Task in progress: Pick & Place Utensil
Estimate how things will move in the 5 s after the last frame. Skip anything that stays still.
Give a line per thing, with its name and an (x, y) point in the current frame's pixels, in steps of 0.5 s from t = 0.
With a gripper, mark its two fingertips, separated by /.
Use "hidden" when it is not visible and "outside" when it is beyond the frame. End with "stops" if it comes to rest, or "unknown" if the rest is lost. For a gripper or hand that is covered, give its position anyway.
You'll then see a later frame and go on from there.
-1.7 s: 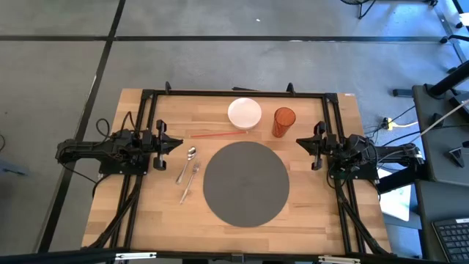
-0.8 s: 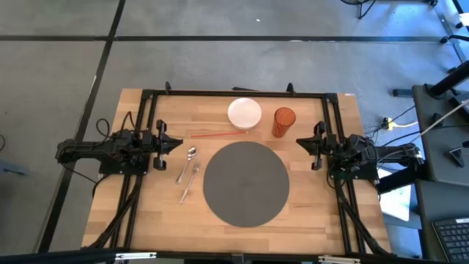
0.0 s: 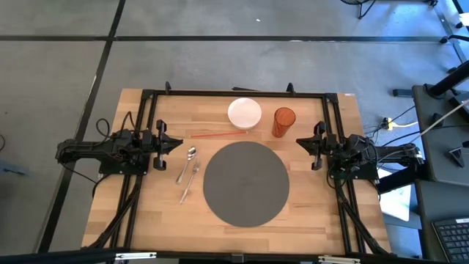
white bowl: (245, 114) (245, 114) (245, 114) (245, 114) (245, 114) (245, 114) (245, 114) (245, 114) (245, 112) (244, 109) (245, 145)
robot's left gripper: (183, 142)/(183, 142) (183, 142)/(183, 142) (180, 129)/(180, 129) (214, 113)/(214, 113) (243, 113)/(244, 114) (245, 122)/(245, 130) (242, 120)/(242, 131) (242, 122)/(241, 130) (242, 125)/(242, 127) (242, 128)/(242, 128) (238, 168)/(238, 168)

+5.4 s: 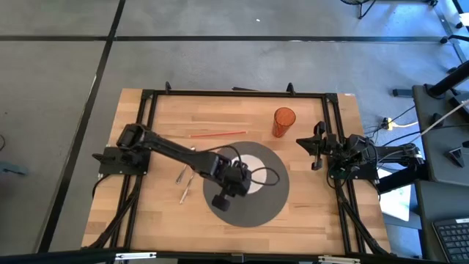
robot's left gripper: (239, 191)/(239, 191) (239, 195)/(239, 195) (239, 197)/(238, 199) (242, 180)/(240, 183) (217, 127)/(217, 127) (190, 130)/(190, 130) (183, 139)/(183, 139) stops

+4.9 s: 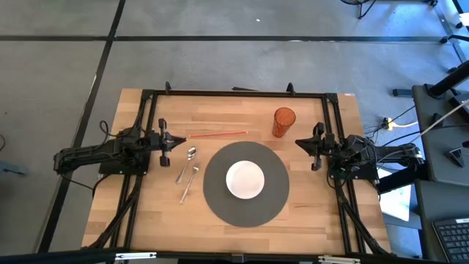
orange translucent cup: (283, 122) (283, 122) (283, 122) (283, 122) (283, 122) (283, 122) (283, 122) (281, 124) (276, 129) (279, 151) (281, 160)
robot's right gripper: (296, 142)/(296, 141) (302, 123)/(302, 122) (291, 114)/(291, 113) (286, 125)/(288, 115) (285, 128)/(288, 114) (281, 128)/(284, 115) (280, 129)/(283, 118) (281, 124)/(281, 124) (278, 133)/(278, 132) (283, 158)/(283, 157) (284, 171)/(284, 170)

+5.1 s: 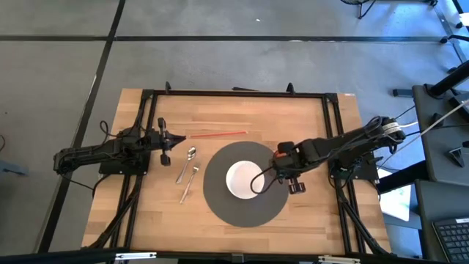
robot's left gripper: (186, 138)/(186, 138) (186, 138)/(186, 138) (186, 137)/(186, 138) (185, 135)/(186, 135) (185, 135)/(185, 135) (185, 135)/(185, 135) (188, 137)/(188, 137) (187, 129)/(187, 129) (203, 127)/(203, 127) (201, 130)/(202, 137) (199, 133)/(200, 141)
robot's right gripper: (283, 172)/(283, 172) (282, 173)/(281, 169) (286, 172)/(284, 164) (291, 144)/(291, 139) (290, 147)/(290, 147) (299, 147)/(299, 147) (296, 147)/(296, 147) stops

